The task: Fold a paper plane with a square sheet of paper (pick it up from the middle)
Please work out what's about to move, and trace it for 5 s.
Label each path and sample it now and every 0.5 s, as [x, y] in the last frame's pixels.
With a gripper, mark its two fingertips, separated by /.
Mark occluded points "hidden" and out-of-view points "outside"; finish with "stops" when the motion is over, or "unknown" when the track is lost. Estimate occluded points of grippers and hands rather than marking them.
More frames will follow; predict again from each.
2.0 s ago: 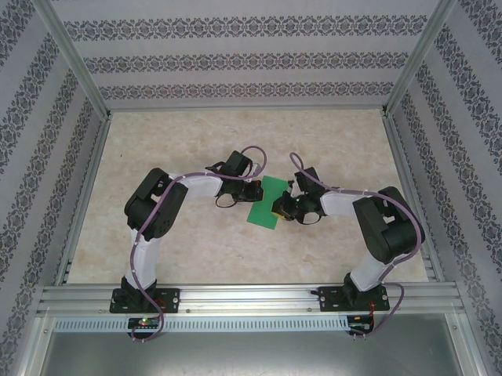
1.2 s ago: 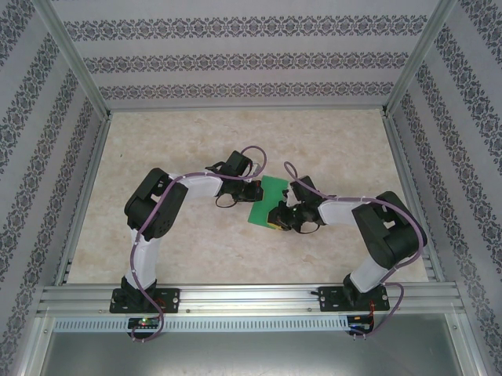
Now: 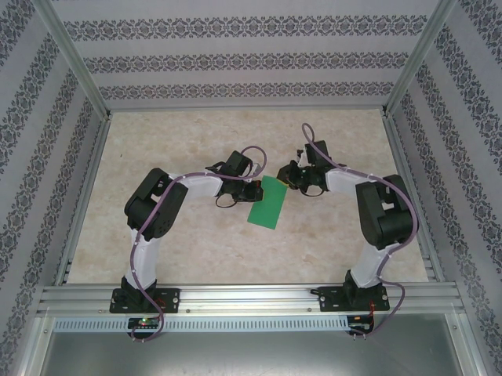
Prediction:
robot's left gripper: [261, 199]/[261, 199] [261, 199]/[261, 199] [261, 199]/[261, 199] [258, 203]/[261, 202] [247, 199]/[256, 197] [244, 199]/[253, 197] [245, 199]/[254, 197] [246, 206]/[254, 203] [249, 209]/[256, 207] [251, 211]/[258, 208] [254, 207]/[259, 205]
robot's right gripper: [276, 178]/[278, 180] [279, 183]/[281, 184] [284, 180]/[286, 182] [274, 179]/[277, 181] [273, 188]/[281, 192] [273, 204]/[280, 207] stops

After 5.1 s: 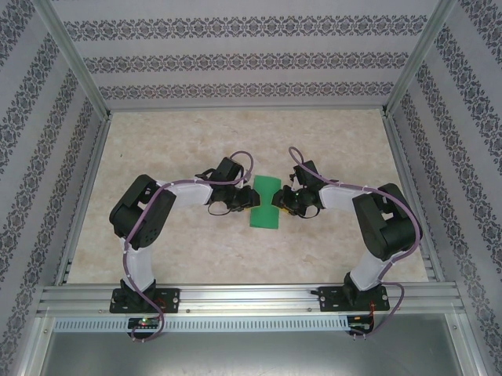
robot's left gripper: [254, 207]/[259, 205] [258, 202]/[260, 201] [258, 202]/[260, 201] [259, 201]/[261, 200] [259, 200]/[261, 199] [241, 189]/[251, 185] [243, 194]/[247, 192] [252, 205]/[255, 204] [255, 204]/[258, 203] [258, 203]/[262, 202] [261, 202]/[265, 201]
robot's right gripper: [272, 205]/[278, 208] [272, 195]/[283, 199] [251, 227]/[261, 219] [249, 220]/[258, 213] [254, 217]/[255, 217] [254, 213]/[255, 213] [261, 208]/[262, 208] [270, 208]/[270, 208] [272, 208]/[272, 208] stops

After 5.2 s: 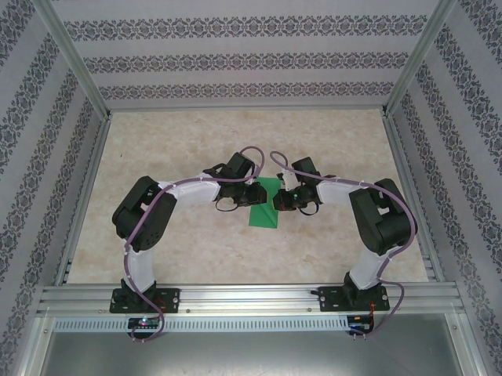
robot's right gripper: [273, 206]/[274, 206] [274, 206]/[274, 206] [274, 206]/[274, 206] [274, 205]/[274, 205] [274, 205]/[274, 205] [274, 205]/[274, 205] [274, 205]/[274, 205] [274, 205]/[274, 205] [272, 204]/[276, 204] [270, 205]/[270, 205] [268, 216]/[268, 216]

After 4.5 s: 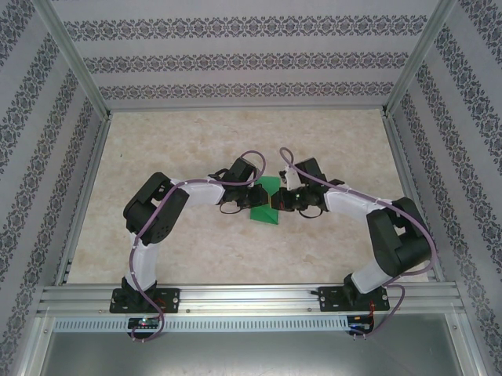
robot's right gripper: [270, 205]/[270, 205] [268, 216]/[268, 216] [269, 219]/[269, 219] [271, 222]/[271, 222] [267, 221]/[269, 221] [272, 222]/[273, 222] [272, 224]/[273, 224] [275, 228]/[276, 228] [280, 235]/[281, 235] [270, 218]/[272, 219] [273, 224]/[274, 224]

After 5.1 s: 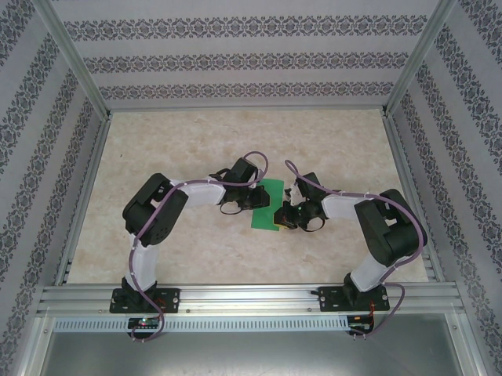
robot's left gripper: [265, 205]/[268, 204] [270, 212]/[271, 212] [269, 217]/[269, 217] [264, 209]/[265, 209] [263, 207]/[263, 207] [260, 204]/[261, 204] [257, 198]/[257, 198] [248, 191]/[249, 190] [259, 193]/[260, 193] [260, 203]/[261, 203] [260, 203]/[261, 203]
robot's right gripper: [273, 224]/[274, 224] [273, 224]/[274, 224] [272, 223]/[273, 224] [273, 224]/[273, 224] [273, 223]/[273, 223] [273, 222]/[273, 222] [273, 222]/[273, 222] [273, 222]/[273, 222] [272, 222]/[273, 222] [273, 222]/[275, 223] [263, 216]/[264, 216]

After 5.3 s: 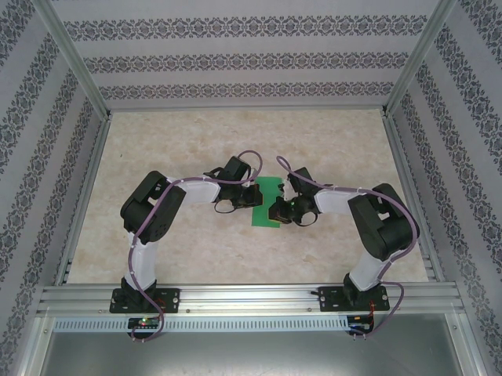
robot's right gripper: [268, 219]/[269, 219] [272, 223]/[274, 223] [278, 227]/[280, 228] [277, 208]/[283, 212] [277, 209]/[282, 212] [278, 209]/[282, 212] [277, 209]/[282, 212] [277, 207]/[282, 211] [277, 205]/[283, 209] [278, 197]/[284, 201] [277, 199]/[283, 203]

